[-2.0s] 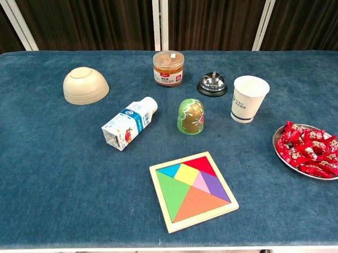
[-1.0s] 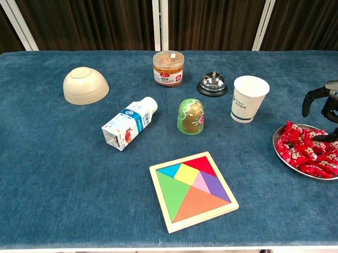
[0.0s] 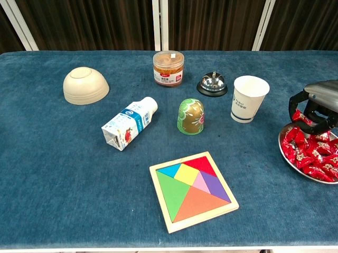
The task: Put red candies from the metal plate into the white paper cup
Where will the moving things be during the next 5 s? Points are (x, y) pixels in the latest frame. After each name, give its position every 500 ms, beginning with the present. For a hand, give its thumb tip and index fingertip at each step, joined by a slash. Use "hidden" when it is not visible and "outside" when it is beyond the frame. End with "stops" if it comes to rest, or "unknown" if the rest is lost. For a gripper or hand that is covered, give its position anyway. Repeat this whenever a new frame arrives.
red wrapped candy: (301, 118) (298, 87) (280, 56) hidden hidden hidden hidden hidden hidden hidden hidden
red wrapped candy: (313, 154) (312, 154) (312, 154) (312, 154) (311, 154) (310, 153) (307, 151) (310, 129) (297, 74) (260, 72) hidden
red wrapped candy: (302, 142) (302, 143) (302, 143) (302, 143) (302, 143) (301, 142) (303, 146) (307, 154) (309, 158) stops
red wrapped candy: (303, 159) (300, 157) (300, 157) (300, 157) (300, 157) (299, 156) (295, 152) stops
red wrapped candy: (288, 151) (286, 148) (286, 148) (286, 148) (286, 148) (285, 148) (283, 146) stops
five-fingered robot hand: (296, 123)/(293, 118) (294, 93)/(289, 91) (267, 71)/(261, 64) (261, 92)/(249, 75) (313, 120)/(296, 95) (316, 156)/(298, 133) (314, 154)/(299, 137) (316, 133)/(306, 121) (303, 78)/(296, 68) (266, 74)/(258, 66) (263, 83)/(250, 65)

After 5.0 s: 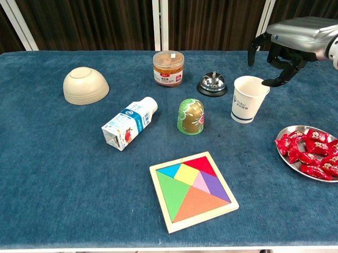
red wrapped candy: (309, 158) (309, 158) (307, 157) (302, 140) (288, 61) (252, 71) hidden hidden hidden hidden hidden
red wrapped candy: (294, 151) (294, 151) (294, 152) (294, 153) (303, 156) (303, 156) (303, 156) (303, 156) (302, 156) (300, 152) (296, 124)
five-fingered robot hand: (263, 83)/(250, 65) (321, 143)/(303, 123) (314, 163)/(299, 144) (305, 146)/(297, 134) (289, 67)/(283, 57) (253, 76)/(248, 67) (269, 93)/(253, 75) (313, 144)/(293, 128) (312, 160)/(294, 146) (307, 158)/(294, 144) (301, 130)/(292, 116)

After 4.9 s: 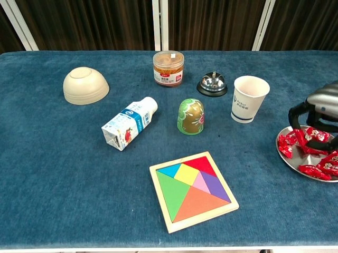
red wrapped candy: (301, 138) (276, 69) (252, 84) (242, 91) stops
red wrapped candy: (285, 147) (285, 147) (285, 147) (285, 147) (285, 147) (286, 149) (290, 151) (274, 95) (261, 79) (256, 95) (256, 95)
five-fingered robot hand: (307, 143)/(297, 130) (278, 76)/(273, 63) (267, 77)/(253, 61) (281, 110)/(266, 96) (298, 147)/(286, 136) (295, 151)/(281, 139) (296, 156)/(286, 144) (278, 101)/(271, 89) (262, 75)/(254, 63) (267, 85)/(254, 70) (307, 123)/(290, 106)

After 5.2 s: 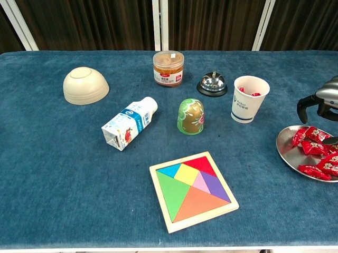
red wrapped candy: (299, 137) (299, 137) (298, 129) (284, 94) (250, 83) (247, 91) stops
red wrapped candy: (317, 135) (317, 135) (317, 135) (317, 135) (317, 135) (317, 135) (317, 135) (316, 135) (309, 135) (308, 128) (283, 76)
red wrapped candy: (314, 148) (314, 155) (314, 155) (314, 155) (314, 155) (314, 155) (314, 155) (313, 155) (312, 155) stops
five-fingered robot hand: (323, 141)/(305, 122) (308, 146)/(292, 129) (300, 135)/(294, 125) (284, 100)/(281, 90) (252, 85)/(246, 72) (284, 101)/(272, 85) (334, 125)/(325, 110) (326, 140)/(318, 126) (313, 143)/(306, 129) (306, 135)/(302, 123) (280, 82)/(277, 71)

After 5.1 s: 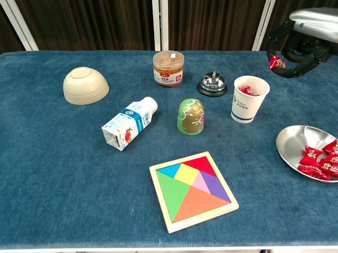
red wrapped candy: (277, 63) (255, 82) (252, 86) stops
red wrapped candy: (311, 156) (311, 156) (311, 156) (311, 156) (311, 156) (310, 140) (279, 84) (259, 79) (245, 87) stops
five-fingered robot hand: (274, 70)/(271, 58) (255, 81)/(244, 68) (306, 109)/(290, 91) (318, 136)/(300, 117) (316, 162)/(296, 143) (311, 145)/(302, 133) (278, 90)/(273, 79) (264, 82)/(255, 66) (258, 87)/(242, 67) (326, 124)/(308, 99) (332, 166)/(311, 143)

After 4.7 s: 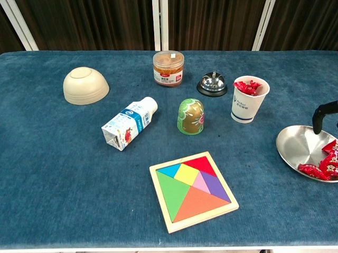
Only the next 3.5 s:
red wrapped candy: (314, 171) (313, 171) (309, 163) (313, 160) (313, 132) (275, 69) (255, 78) (258, 82)
five-fingered robot hand: (337, 154)/(317, 133) (329, 173)/(306, 150) (314, 175)/(292, 153) (309, 164)/(307, 158) (308, 137)/(308, 130) (269, 71)/(271, 65) (247, 82)/(249, 76) (254, 85)/(243, 73)

